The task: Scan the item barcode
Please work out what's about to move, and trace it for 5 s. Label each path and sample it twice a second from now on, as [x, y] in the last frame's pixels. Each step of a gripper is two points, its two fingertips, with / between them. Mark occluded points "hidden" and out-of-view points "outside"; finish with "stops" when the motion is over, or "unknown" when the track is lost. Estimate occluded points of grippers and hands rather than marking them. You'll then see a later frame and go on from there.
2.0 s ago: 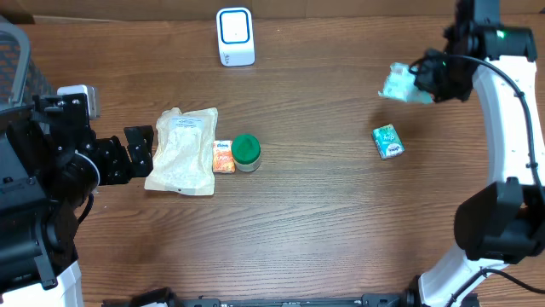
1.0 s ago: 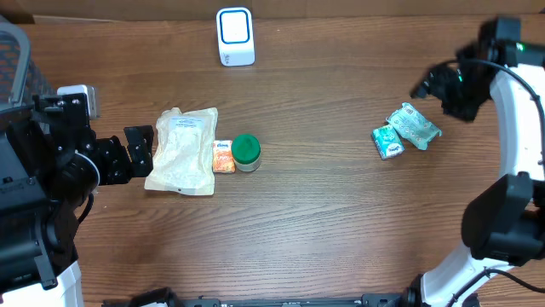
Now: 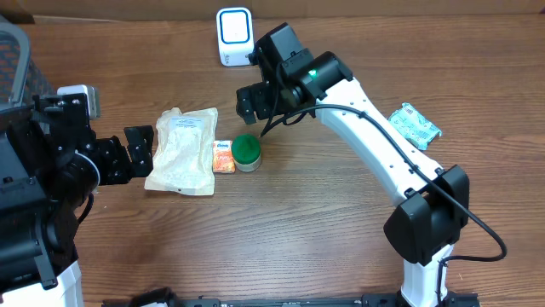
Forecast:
jar with green lid: [246, 153] [246, 153] [246, 153] [254, 153] [261, 154] [266, 154] [268, 152] [271, 150] [274, 148] stops
robot's right gripper: [241, 114]/[276, 102] [241, 123]/[274, 111] [229, 144]/[260, 132] [235, 150]/[262, 144] [242, 156]/[265, 144] [265, 161]/[273, 132] [248, 138]/[286, 123] [260, 150]/[291, 148] [261, 147]/[284, 132] [267, 153]/[271, 120] [258, 146]/[293, 128]

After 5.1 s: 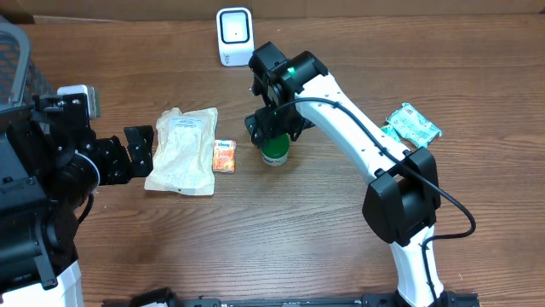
jar with green lid: [274, 147] [274, 147] [275, 147] [278, 145] [283, 139] [279, 142] [276, 146] stops
robot's right gripper: [259, 143]/[295, 129] [267, 128]/[308, 130] [263, 134]/[301, 138] [270, 141]/[291, 144] [268, 137]/[285, 123] [269, 151]/[273, 130] [266, 155]/[279, 127] [264, 140]/[291, 114] [260, 131]/[286, 107] [258, 135]/[283, 107] [263, 141]/[287, 114]

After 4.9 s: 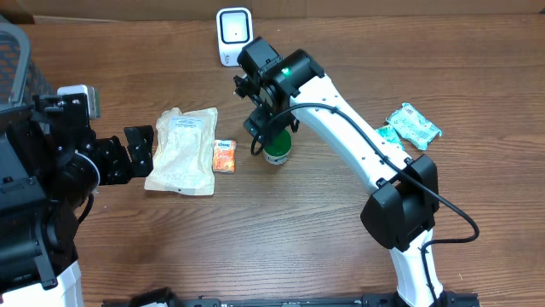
jar with green lid: [277, 146] [278, 146] [280, 143] hidden [245, 3] [233, 9] [233, 9] hidden [318, 103] [339, 105] [360, 106]
robot's right gripper: [262, 140]/[286, 113] [265, 149]/[288, 123] [270, 144]/[283, 130] [245, 52]/[259, 34] outside [227, 20]/[235, 1] [226, 20]/[234, 1] [248, 49]/[262, 31] [307, 88]/[327, 79] [344, 97]/[363, 93] [358, 96]/[378, 93]

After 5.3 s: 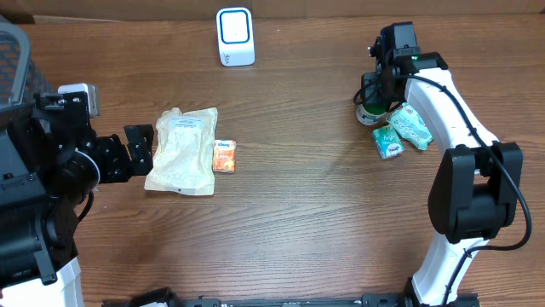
jar with green lid: [372, 107] [369, 116] hidden hidden hidden [367, 118] stops
small orange tissue pack: [224, 156] [224, 156] [224, 156] [227, 157] [233, 158] [239, 159] [263, 143] hidden [284, 136] [282, 138] [281, 140]
robot's right gripper: [366, 95]/[386, 92] [349, 73]/[388, 70] [271, 100]/[298, 98] [227, 149]/[243, 149] [227, 161]/[236, 162] [248, 159]/[248, 159] [270, 146]/[270, 146] [292, 137]/[292, 137] [259, 163]/[273, 153] [279, 136]/[290, 129] [275, 142]/[279, 138]

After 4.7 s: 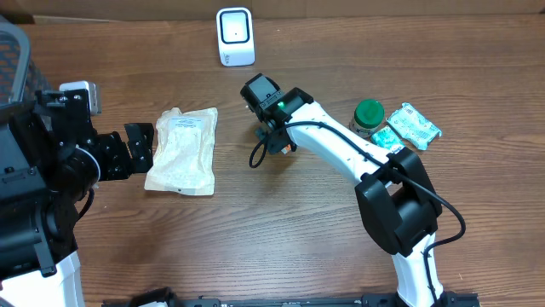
small orange tissue pack: [282, 139] [281, 140] [280, 142] [285, 148] [292, 158] [301, 166] [316, 165] [325, 153] [323, 153] [314, 154] [303, 155]
robot's right gripper: [275, 141]/[285, 133] [280, 126]/[280, 126] [290, 116]/[291, 116] [263, 156]/[263, 156] [305, 152]/[305, 152] [279, 154]/[279, 154] [313, 174]/[313, 174] [325, 136]/[325, 136] [352, 155]/[352, 155] [329, 156]/[329, 156] [308, 152]/[308, 152]

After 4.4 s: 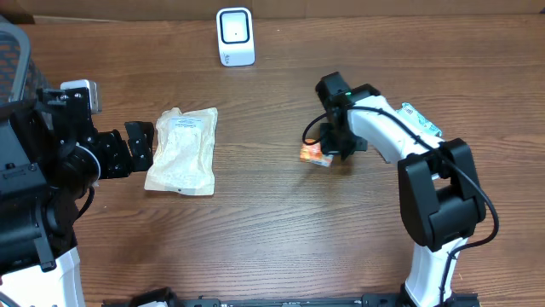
small orange tissue pack: [316, 153] [305, 154] [294, 155] [287, 156] [277, 162] [262, 170] [263, 170] [263, 171] [262, 170] [267, 141] [277, 94]
robot's left gripper: [98, 132]/[152, 126] [98, 132]/[152, 126] [98, 132]/[152, 126] [99, 132]/[152, 126] [100, 131]/[152, 125] [101, 130]/[153, 123] [104, 129]/[154, 121] stops
robot's right gripper: [336, 153]/[336, 153] [311, 158]/[311, 158] [295, 156]/[313, 157] [295, 160]/[306, 162] [293, 165]/[297, 166] [267, 189]/[275, 188] [276, 162]/[284, 161] [274, 173]/[282, 171] [273, 177]/[277, 177] [272, 176]/[272, 176] [274, 125]/[274, 125]

